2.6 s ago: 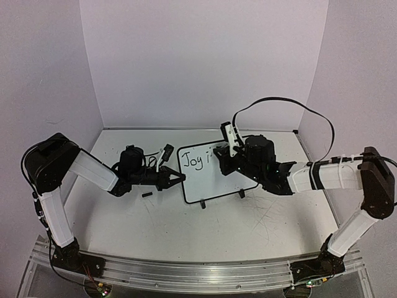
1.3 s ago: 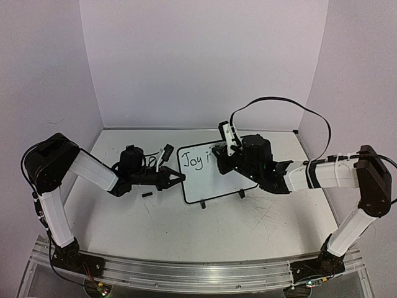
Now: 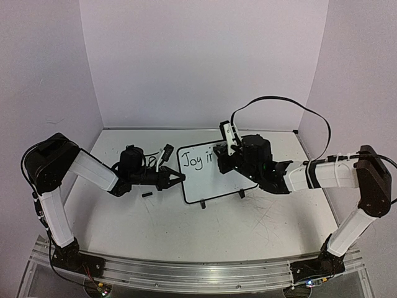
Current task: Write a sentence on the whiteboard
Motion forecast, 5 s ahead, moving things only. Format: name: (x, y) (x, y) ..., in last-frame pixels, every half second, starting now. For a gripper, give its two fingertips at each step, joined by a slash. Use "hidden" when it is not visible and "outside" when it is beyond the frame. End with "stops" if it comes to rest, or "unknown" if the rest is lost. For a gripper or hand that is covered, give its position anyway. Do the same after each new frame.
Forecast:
black marker: (218, 147) (220, 151) (223, 152) (231, 146) (232, 145) (231, 146) (230, 145) (227, 146) (227, 147) (230, 150) (232, 149)
right gripper: (213, 150)/(215, 147) (215, 154)/(217, 151) (219, 155)/(221, 152) (226, 148)/(228, 146) (227, 148)/(230, 145) (226, 149)/(228, 146) (225, 148)/(228, 145) (222, 149)/(224, 146) (222, 150)/(225, 147) (225, 152)/(228, 149) (227, 151)/(230, 149)

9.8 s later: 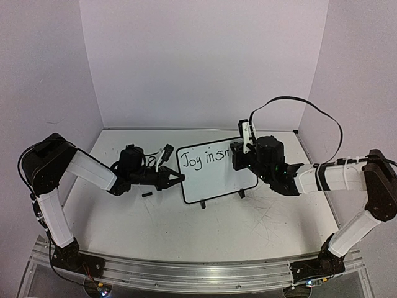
black marker: (234, 145) (236, 144) (238, 144) (244, 141) (246, 141) (243, 146) (244, 145) (244, 146) (244, 144) stops
right gripper: (230, 147)/(233, 144) (232, 146)/(234, 143) (234, 146)/(237, 144) (239, 143)/(242, 141) (242, 144)/(244, 141) (239, 148)/(241, 145) (240, 147)/(242, 145) (241, 148)/(243, 145) (240, 146)/(242, 143) stops

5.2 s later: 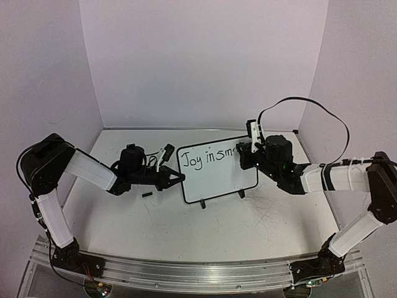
black marker: (241, 145) (241, 147) (243, 147) (244, 146) (243, 142) (244, 147) (247, 145) (247, 141) (247, 138) (247, 142) (250, 145)
right gripper: (236, 147)/(239, 144) (237, 149)/(239, 147) (239, 149)/(242, 147) (240, 148)/(243, 145) (240, 144)/(242, 141) (240, 149)/(243, 147) (243, 147)/(246, 144) (243, 142)/(246, 140) (243, 140)/(246, 137) (244, 143)/(246, 141) (246, 146)/(248, 144)

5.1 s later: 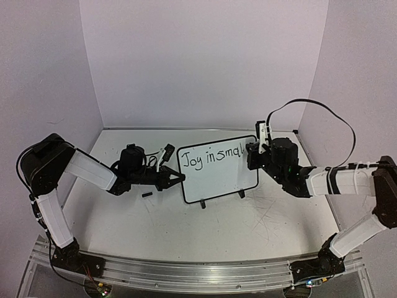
black marker: (250, 145) (252, 139) (251, 138) (251, 141) (251, 146) (260, 136) (255, 140) (228, 167) (215, 172) (206, 173) (203, 175)
right gripper: (246, 147)/(249, 144) (248, 140)/(251, 138) (247, 140)/(250, 137) (247, 143)/(250, 140) (247, 147)/(250, 145) (254, 137)/(257, 134) (248, 142)/(250, 139) (221, 170)/(224, 167) (209, 175)/(211, 172) (200, 176)/(203, 173) (198, 178)/(200, 175)

